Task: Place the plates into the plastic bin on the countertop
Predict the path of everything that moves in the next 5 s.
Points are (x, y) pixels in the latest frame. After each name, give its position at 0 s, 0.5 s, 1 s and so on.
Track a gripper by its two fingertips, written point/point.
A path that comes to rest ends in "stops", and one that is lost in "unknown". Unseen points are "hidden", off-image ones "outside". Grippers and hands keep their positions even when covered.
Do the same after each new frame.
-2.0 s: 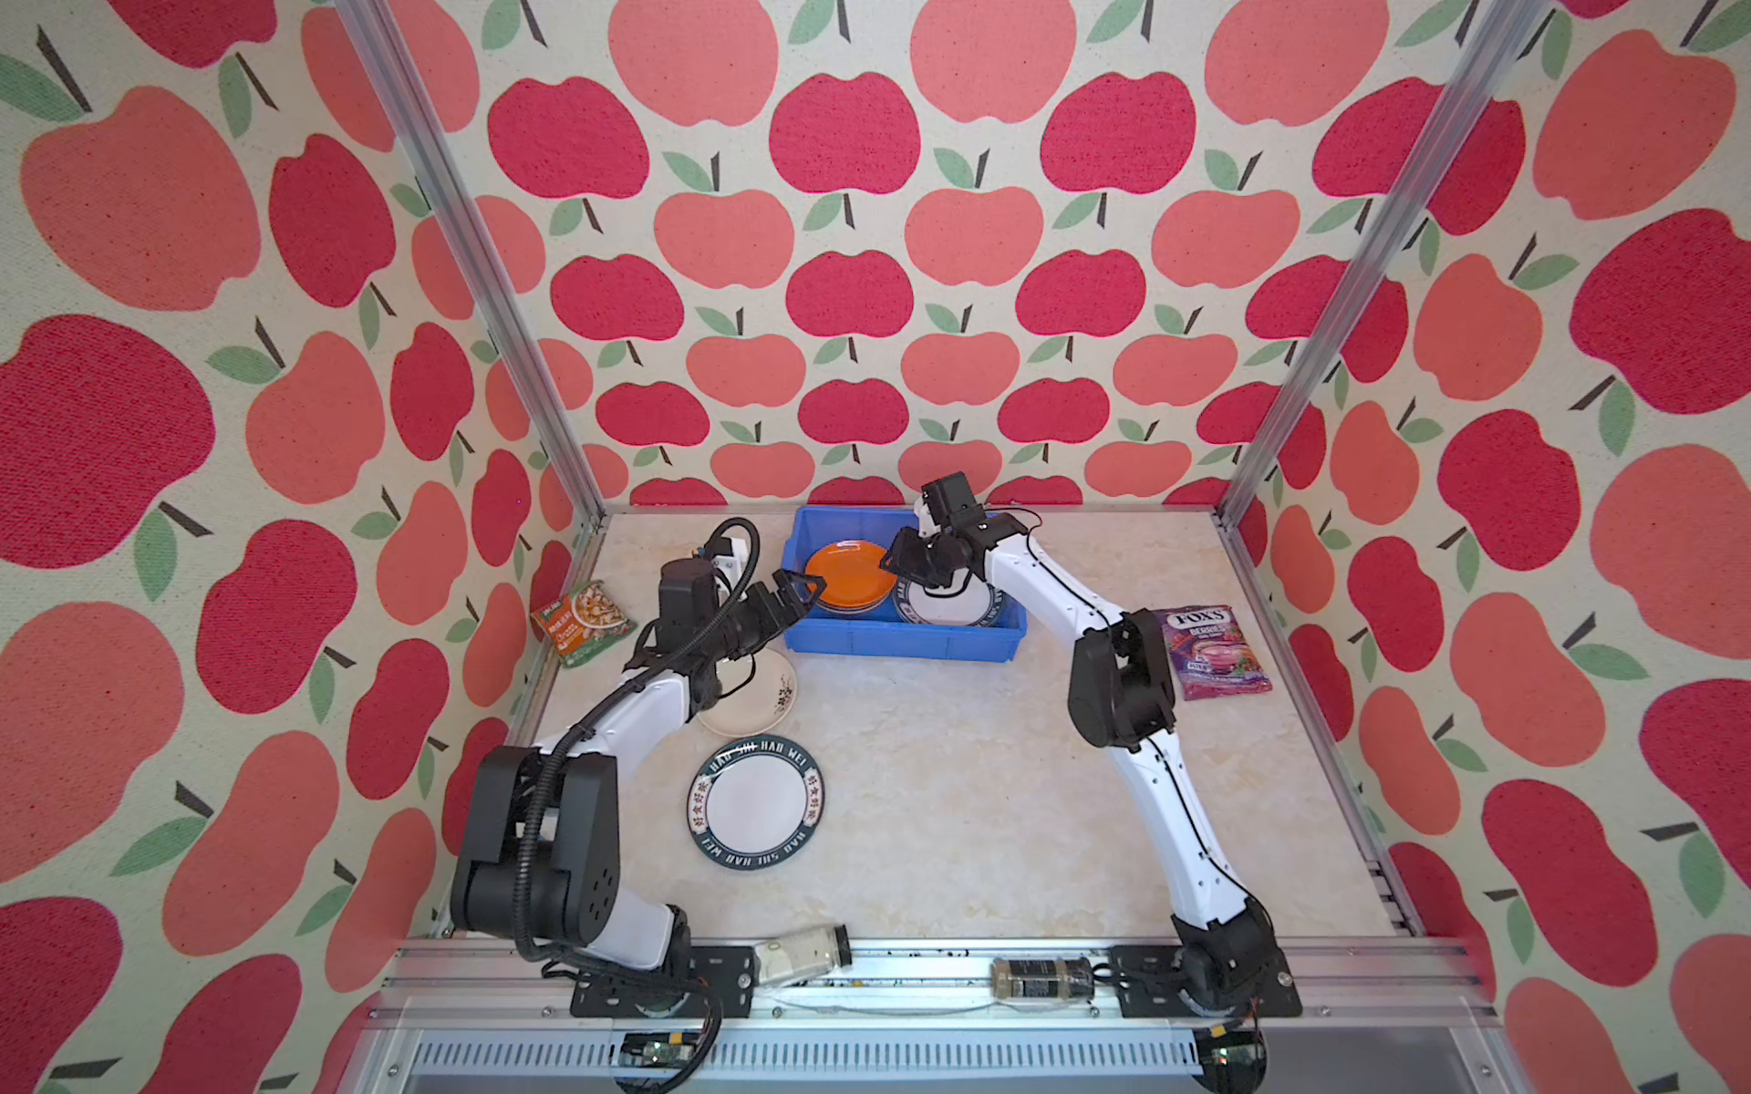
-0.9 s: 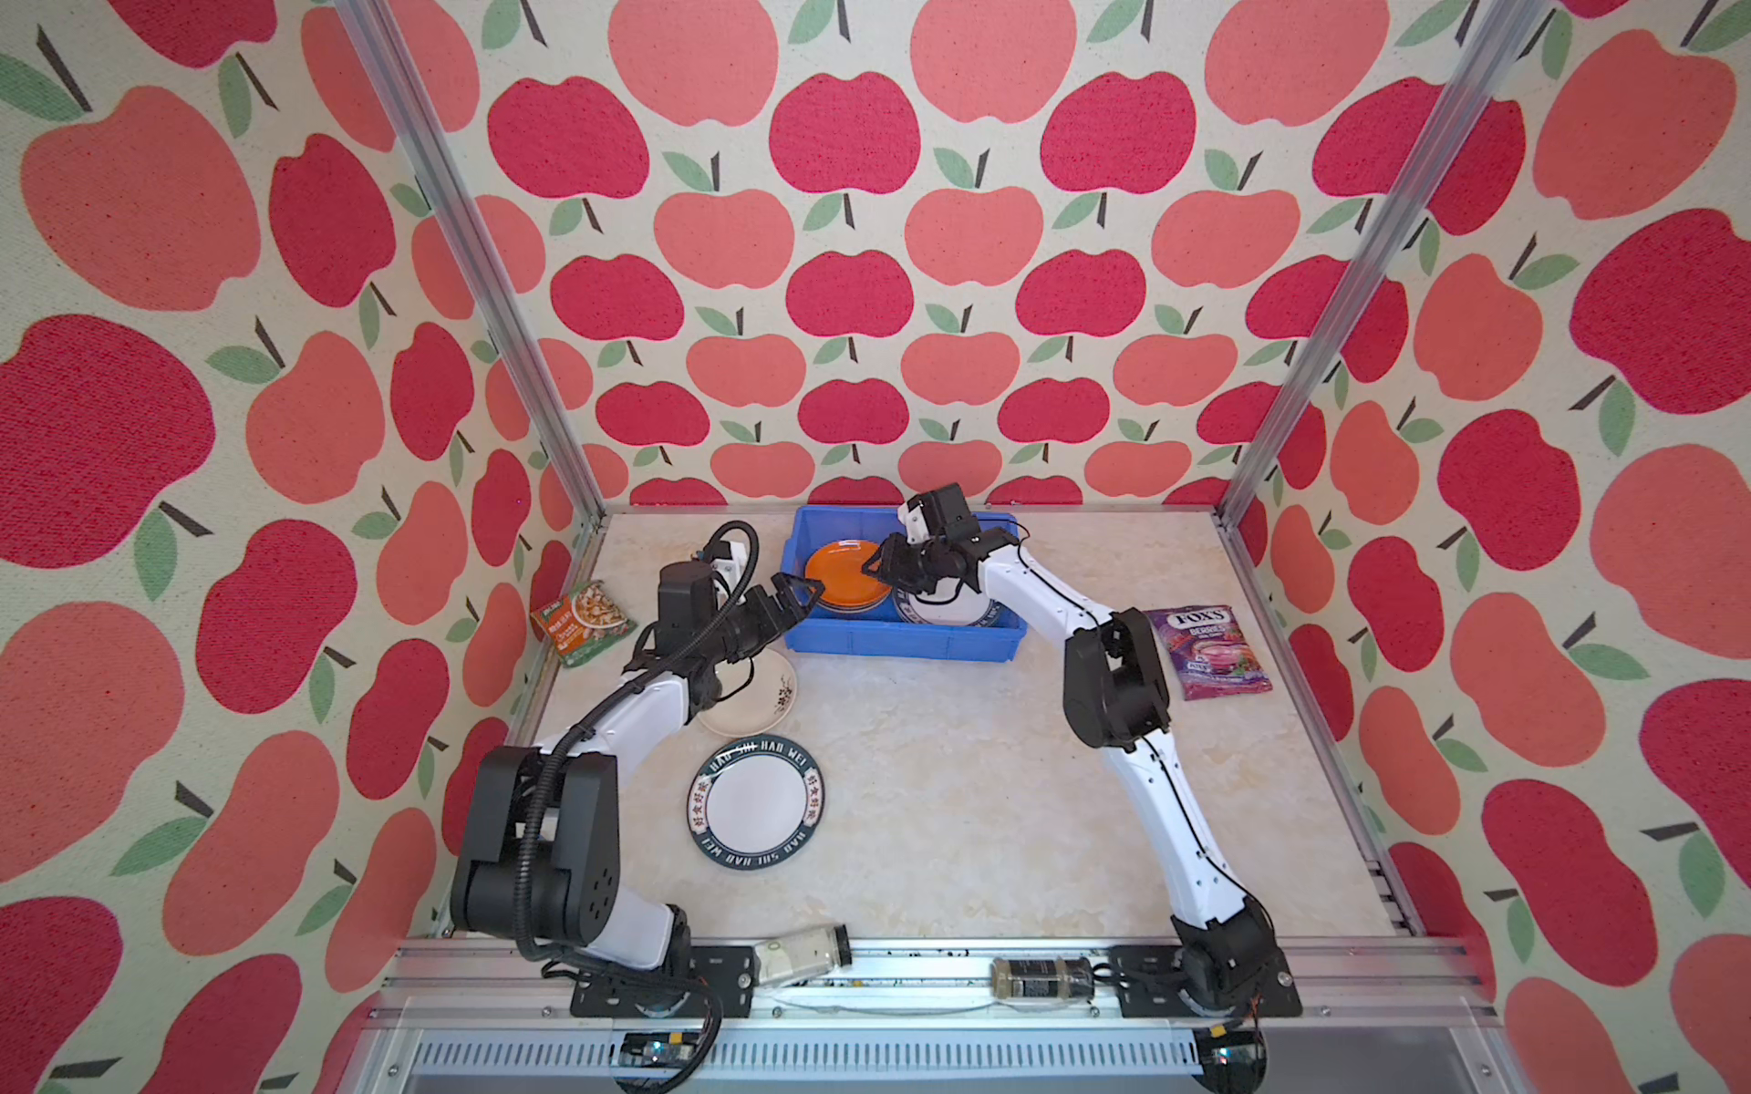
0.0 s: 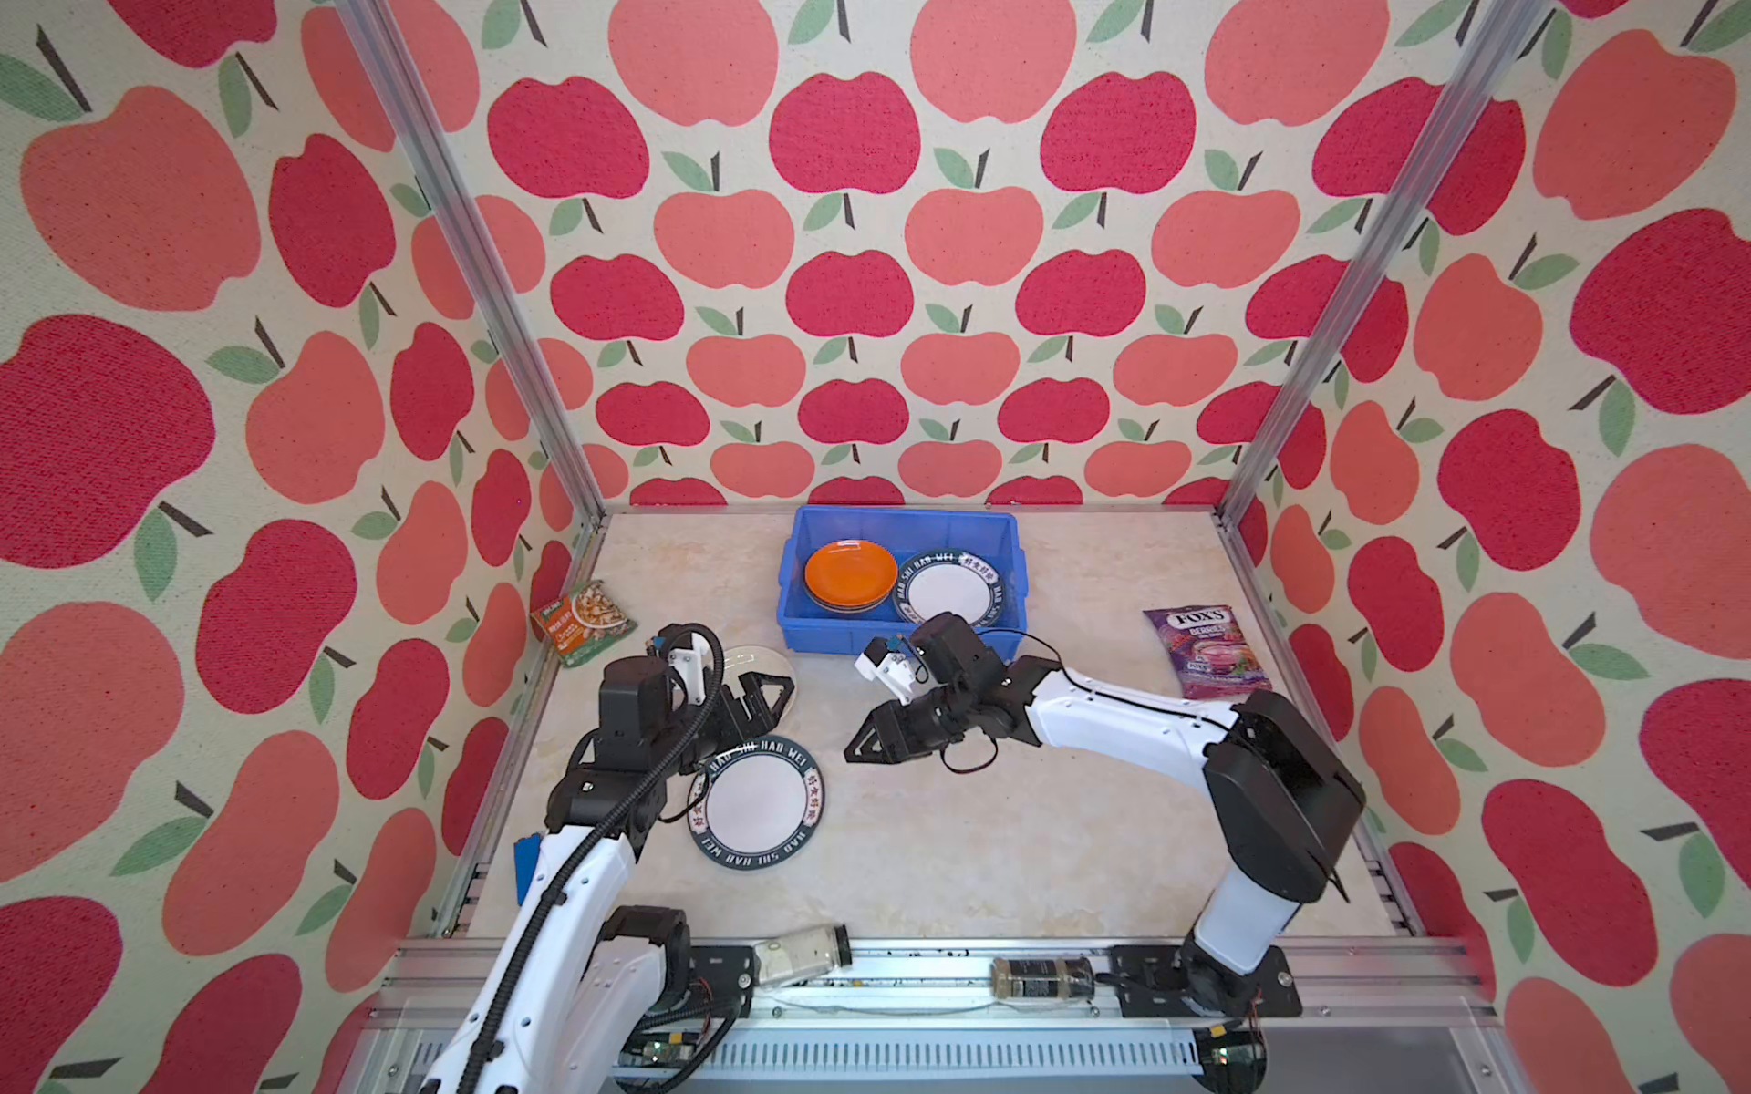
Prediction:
white plate with dark green lettered rim: (755, 801) (755, 801) (755, 801) (755, 801) (755, 801) (769, 801) (835, 779) (862, 742) (889, 705) (912, 668) (918, 604)
left gripper: (793, 681)/(774, 722) (793, 697)/(774, 738) (793, 701)/(771, 744) (793, 706)/(771, 747) (793, 706)/(771, 749) (791, 703)/(771, 747) (791, 640)/(774, 681) (817, 644)/(803, 675) (844, 648)/(831, 669) (866, 645)/(854, 658) (874, 581)/(863, 596)
right gripper: (845, 752)/(859, 760) (843, 779)/(854, 788) (830, 789)/(841, 797) (807, 782)/(818, 790) (804, 782)/(815, 790) (821, 785)/(829, 793) (892, 766)/(900, 777) (917, 737)/(927, 748) (943, 709)/(953, 720) (965, 677)/(976, 688) (1016, 628)/(1029, 641)

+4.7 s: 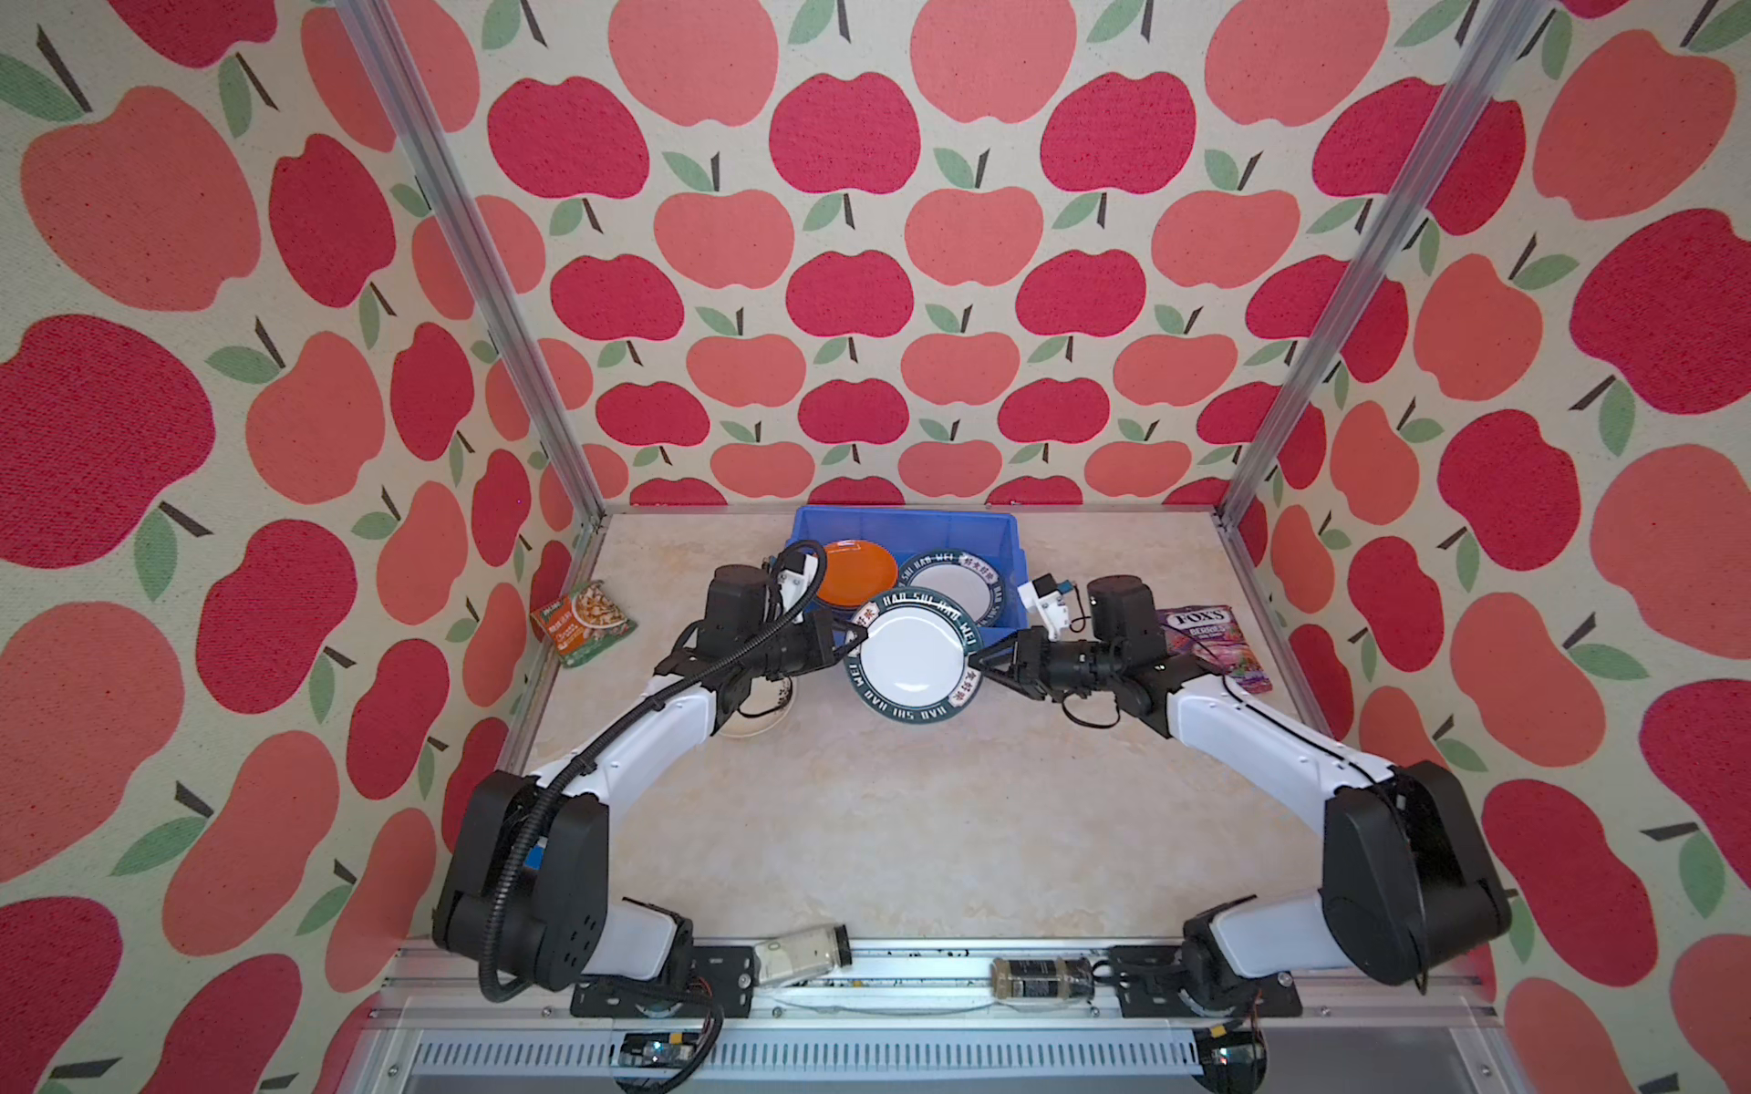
white plate with dark green lettered rim: (914, 654) (921, 572) (933, 562) (947, 568) (951, 571) (951, 574) stops
left gripper: (867, 632)/(854, 645) (879, 547)/(870, 563) (894, 539)/(886, 554) (911, 548)/(900, 562) (916, 550)/(905, 563) (923, 550)/(908, 563) (931, 546)/(916, 562) (935, 526)/(942, 556) (933, 529)/(938, 566) stops
right gripper: (968, 659)/(980, 670) (1048, 607)/(1062, 622) (1062, 590)/(1078, 608) (1059, 586)/(1076, 605) (1059, 585)/(1075, 604) (1059, 583)/(1074, 602) (1057, 581)/(1071, 600) (1047, 585)/(1063, 604) stops

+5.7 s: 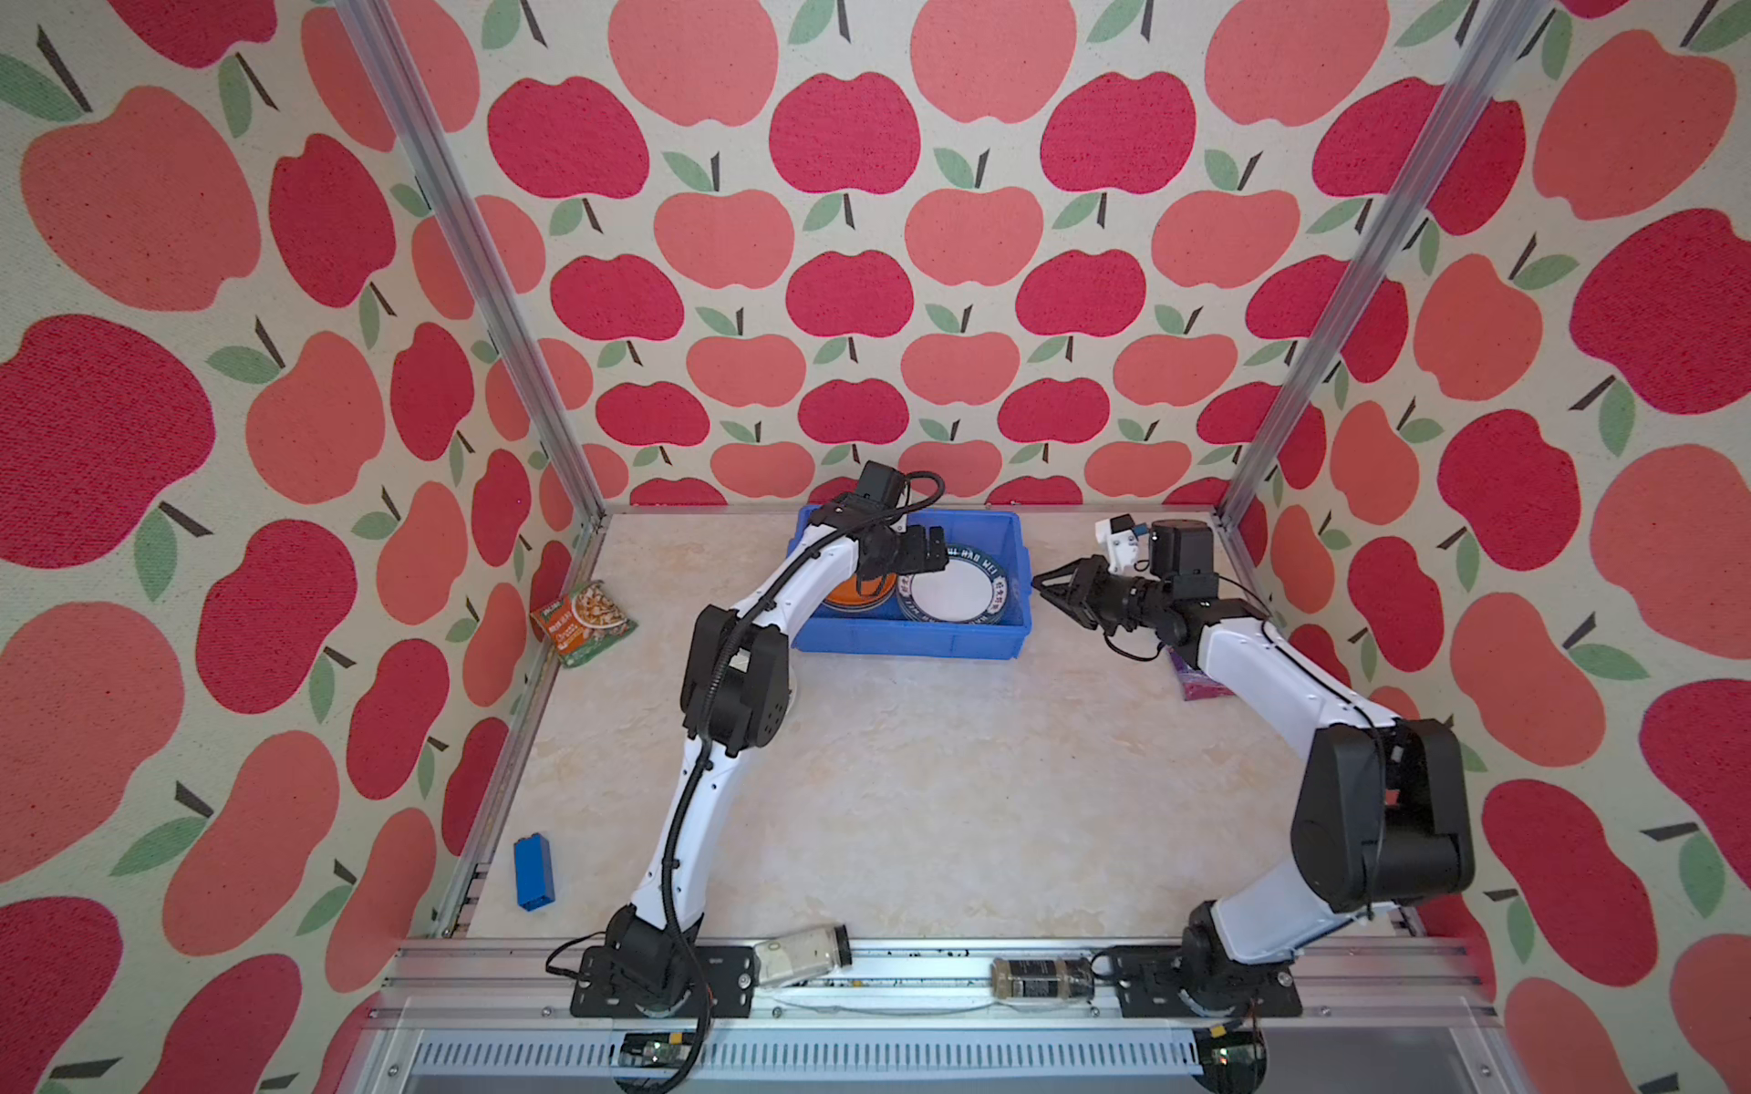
cream plate with dark patch: (744, 689) (744, 689) (744, 689) (744, 689) (744, 689) (742, 687) (737, 684) (762, 710) (808, 703) (895, 645) (901, 608)
left gripper: (941, 528)/(947, 566) (886, 551)/(883, 593) (760, 636)/(763, 695) (744, 685)/(740, 739) (746, 692)/(741, 741) (738, 690)/(735, 737) (734, 685)/(731, 734) (729, 664)/(726, 713) (752, 633)/(743, 678) (817, 613)/(797, 648) (847, 592)/(832, 619)
right gripper: (1032, 580)/(1045, 599) (927, 625)/(945, 654) (838, 711)/(855, 737) (792, 724)/(813, 746) (771, 713)/(793, 735) (765, 707)/(782, 724) (763, 710)/(780, 722) (796, 724)/(808, 735) (855, 706)/(863, 714) (937, 652)/(948, 662) (942, 618)/(955, 627)

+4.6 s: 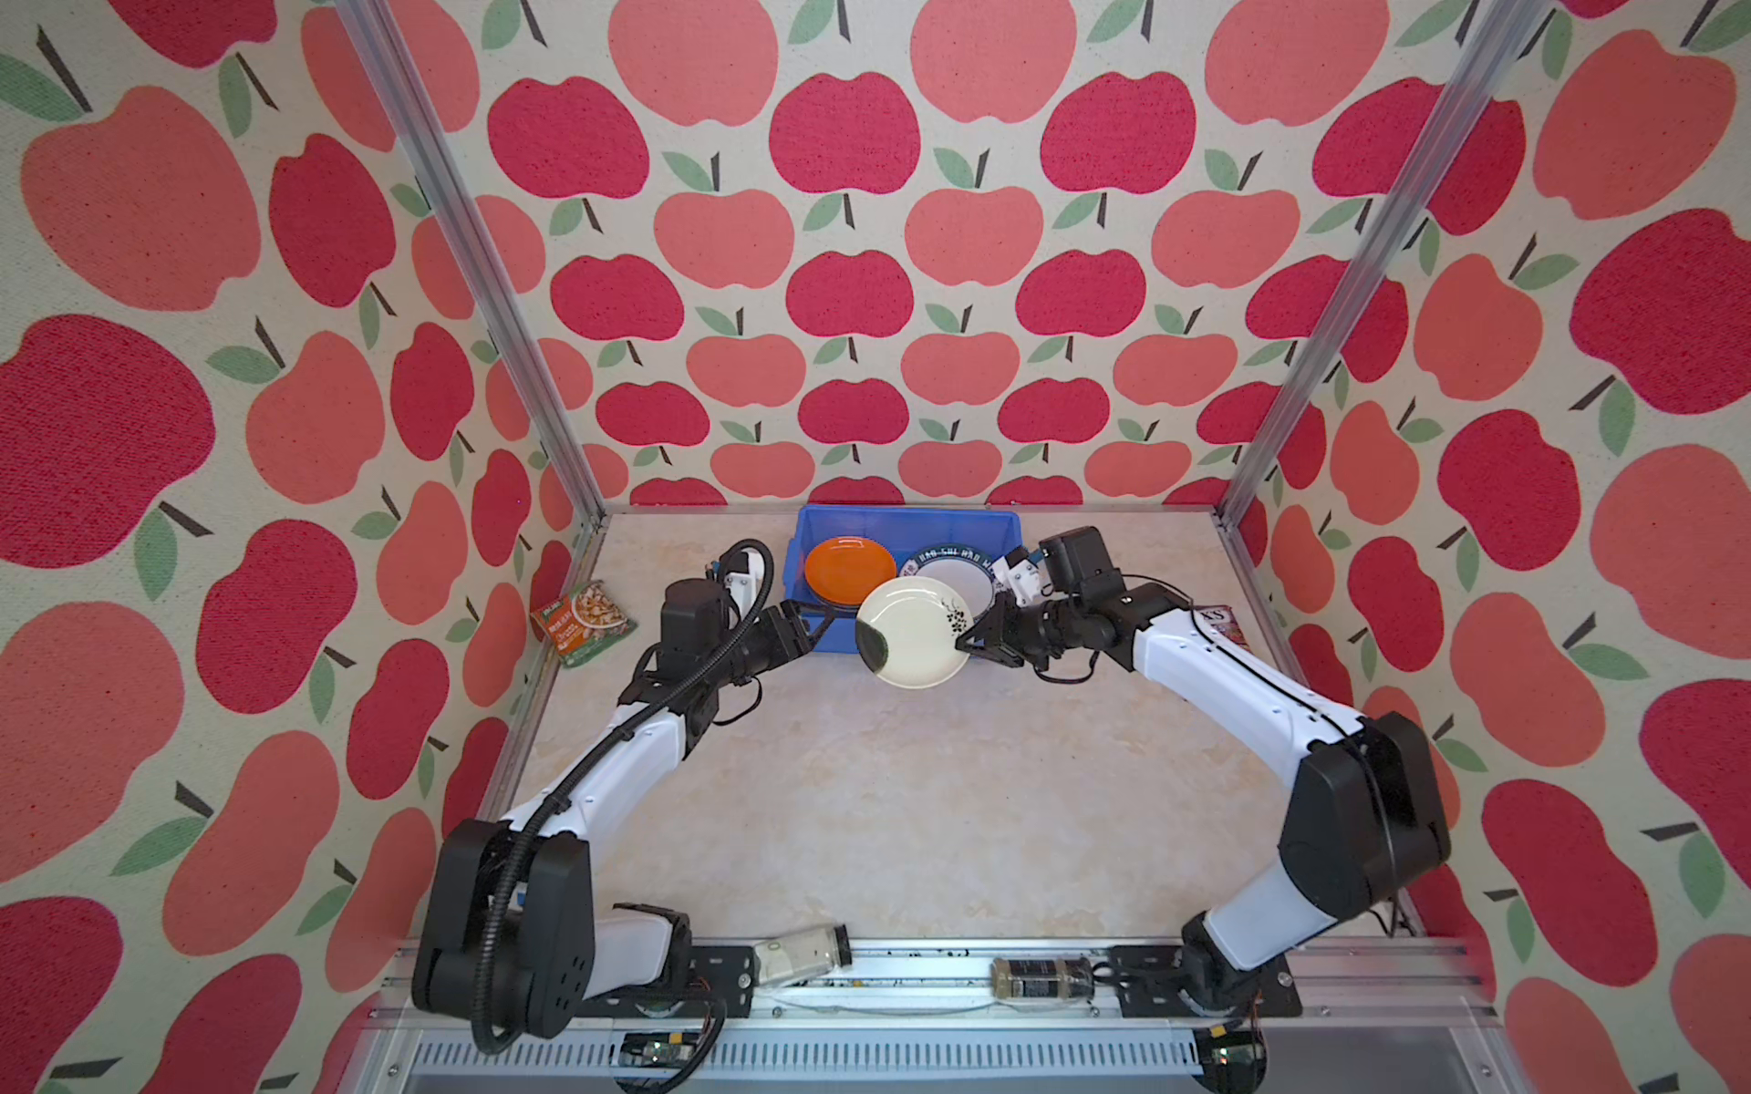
cream plate with dark patch: (914, 632) (897, 602) (895, 598) (892, 587) (882, 569) (862, 554) (854, 561) stops
left gripper: (832, 610)/(810, 643) (851, 588)/(837, 613) (854, 583)/(842, 603) (852, 580)/(838, 603) (835, 563)/(817, 594) (804, 548)/(788, 580) (805, 556)/(789, 585) stops
right gripper: (955, 640)/(966, 651) (938, 613)/(952, 621) (934, 600)/(947, 611) (927, 579)/(937, 590) (913, 562)/(924, 573) (892, 550)/(903, 561) (882, 556)/(893, 566) (875, 560)/(886, 568) (879, 562)/(889, 572) stops

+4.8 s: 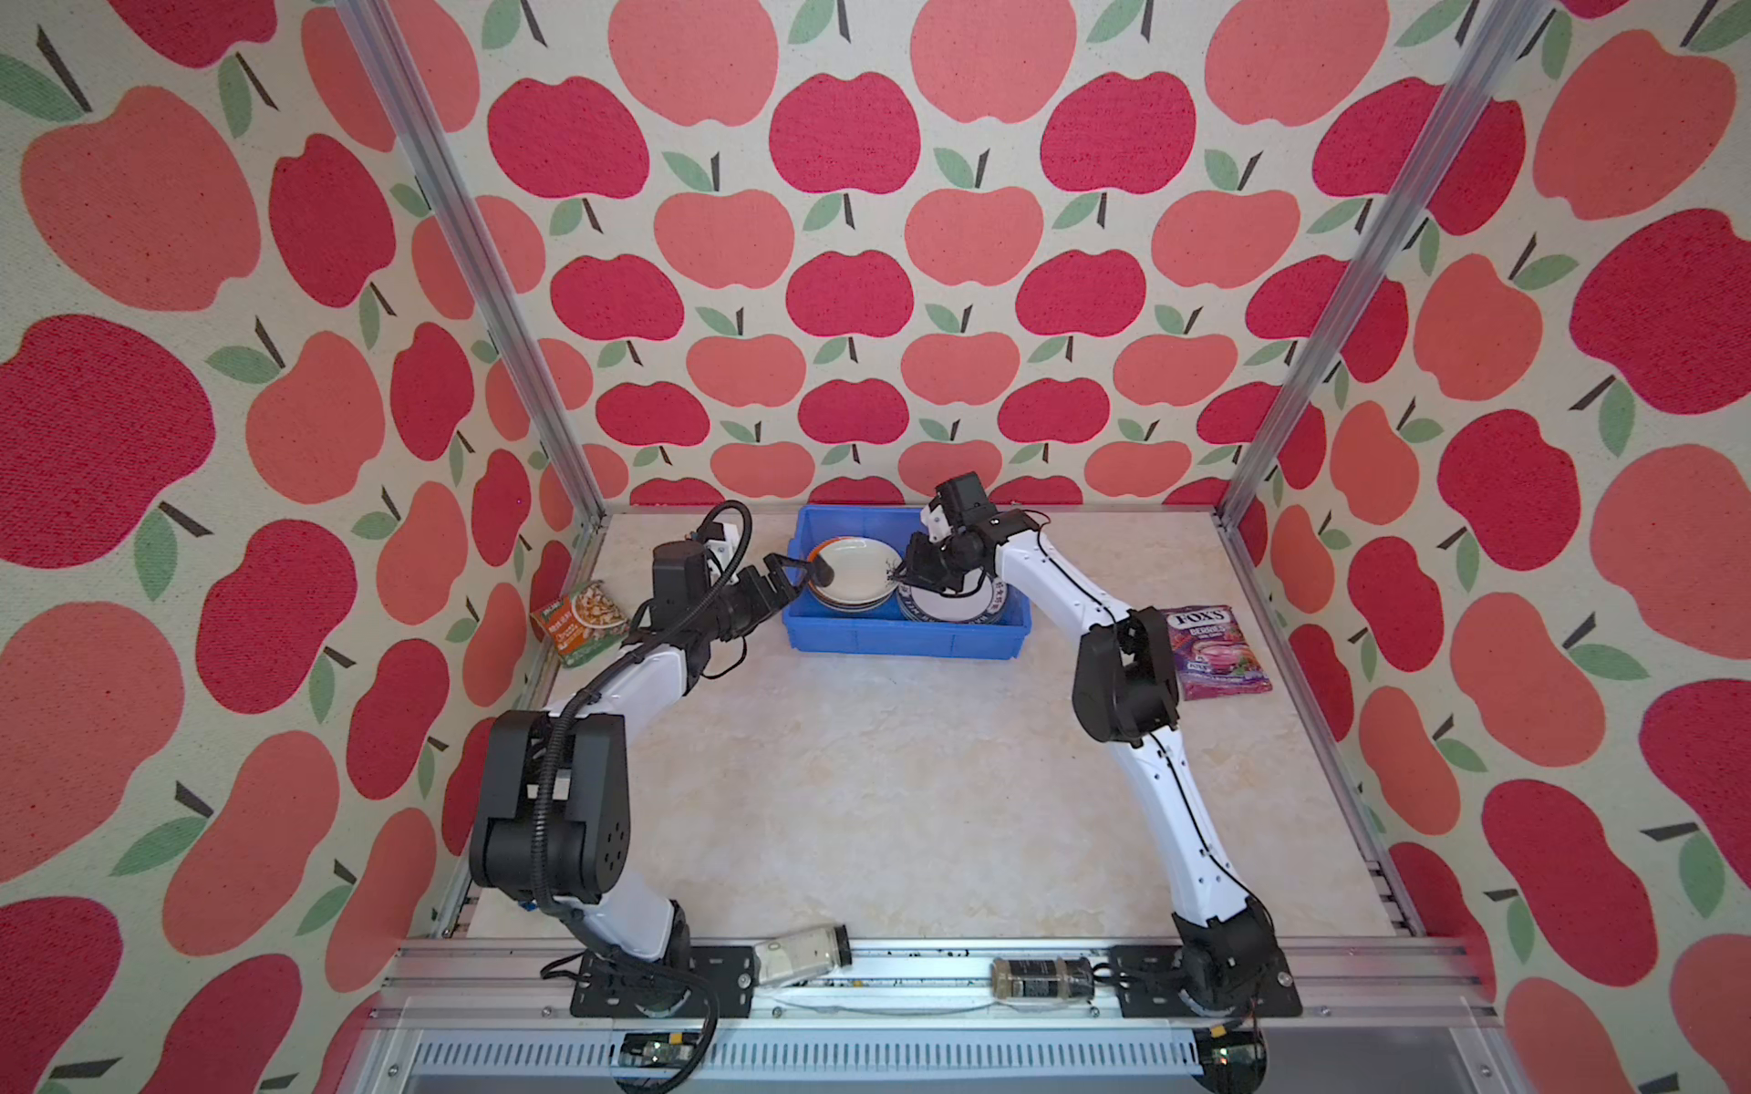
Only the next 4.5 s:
left gripper: (815, 563)/(796, 591) (815, 566)/(796, 593) (813, 564)/(794, 593) (813, 563)/(793, 593) (802, 544)/(791, 580) (809, 647)/(809, 688) (679, 677)/(700, 715) (691, 655)/(710, 699) stops
right gripper: (889, 572)/(900, 580) (889, 563)/(900, 574) (884, 571)/(895, 580) (880, 563)/(890, 571) (892, 498)/(919, 522) (992, 631)/(1009, 674) (1034, 635)/(1041, 686) (1119, 650)/(1119, 694) stops

